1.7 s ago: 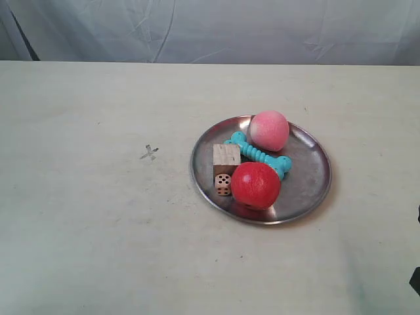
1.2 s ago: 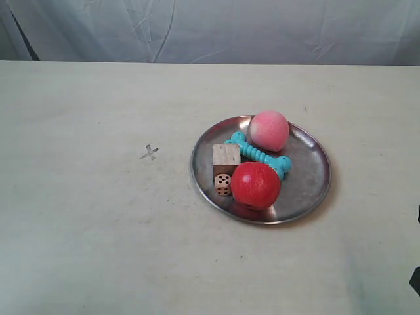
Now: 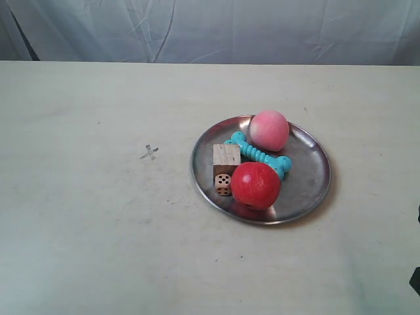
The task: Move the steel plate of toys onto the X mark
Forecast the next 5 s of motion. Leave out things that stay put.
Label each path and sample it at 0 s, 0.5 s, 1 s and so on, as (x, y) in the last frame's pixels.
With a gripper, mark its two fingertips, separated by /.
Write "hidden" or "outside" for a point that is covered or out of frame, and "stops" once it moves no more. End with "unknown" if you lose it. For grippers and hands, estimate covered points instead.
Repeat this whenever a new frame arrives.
robot's left gripper: outside outside outside (44, 22)/(44, 21) (116, 29)/(116, 29) (51, 87)/(52, 87) (122, 127)/(123, 127) (150, 153)/(169, 146) (169, 157)/(189, 153) (175, 162)/(195, 157) (186, 164)/(206, 158)
robot's right gripper: outside outside outside outside (328, 66)/(328, 66) (327, 110)/(327, 110) (354, 156)/(354, 156) (331, 170)/(361, 172) (327, 174)/(356, 179) (313, 171)/(340, 178) (300, 168)/(324, 176)

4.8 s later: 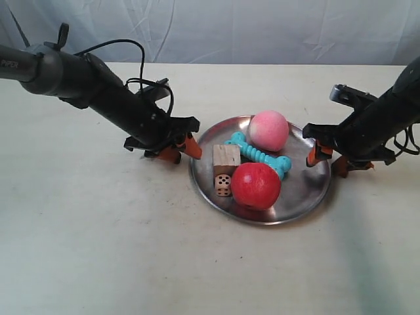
round steel plate: (261, 169) (260, 169) (259, 169) (254, 177) (248, 186) (224, 181) (172, 154) (150, 152) (149, 157) stops
red toy apple: (255, 186) (255, 186) (255, 186) (248, 196) (239, 208) (224, 202) (201, 172) (182, 166) (170, 171) stops
pink toy peach: (269, 131) (268, 130) (267, 130) (265, 137) (262, 146) (241, 142) (193, 121) (170, 119) (167, 123) stops
turquoise toy bone: (259, 156) (258, 155) (257, 155) (252, 162) (247, 170) (223, 165) (173, 141) (151, 138) (150, 144) stops
wooden cube: (226, 159) (226, 159) (226, 159) (221, 165) (213, 173) (189, 169) (140, 147) (118, 148) (117, 154) stops
small wooden die: (223, 184) (223, 184) (222, 184) (215, 191) (206, 200) (183, 198) (139, 181) (121, 180) (120, 184) stops
robot's left gripper: (183, 163)/(203, 158) (195, 166)/(214, 160) (201, 164)/(204, 163) (201, 163)/(203, 162) (190, 170)/(191, 169) (179, 163)/(181, 163) (116, 117)/(118, 117) (94, 146)/(98, 146) (77, 147)/(101, 144) (75, 118)/(78, 117) outside
robot's right gripper: (306, 170)/(332, 178) (299, 167)/(323, 175) (306, 171)/(320, 175) (312, 177)/(317, 179) (308, 197)/(311, 199) (307, 180)/(309, 180) (241, 153)/(243, 154) (218, 154)/(219, 155) (205, 149)/(219, 156) (235, 119)/(240, 121) (227, 24)/(227, 24)

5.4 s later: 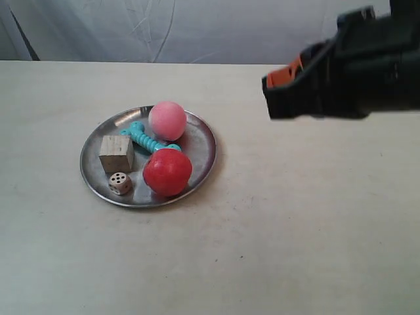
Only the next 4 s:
robot's right gripper: (265, 81)/(265, 81) (280, 183)/(280, 183) (417, 127)/(417, 127) outside stops

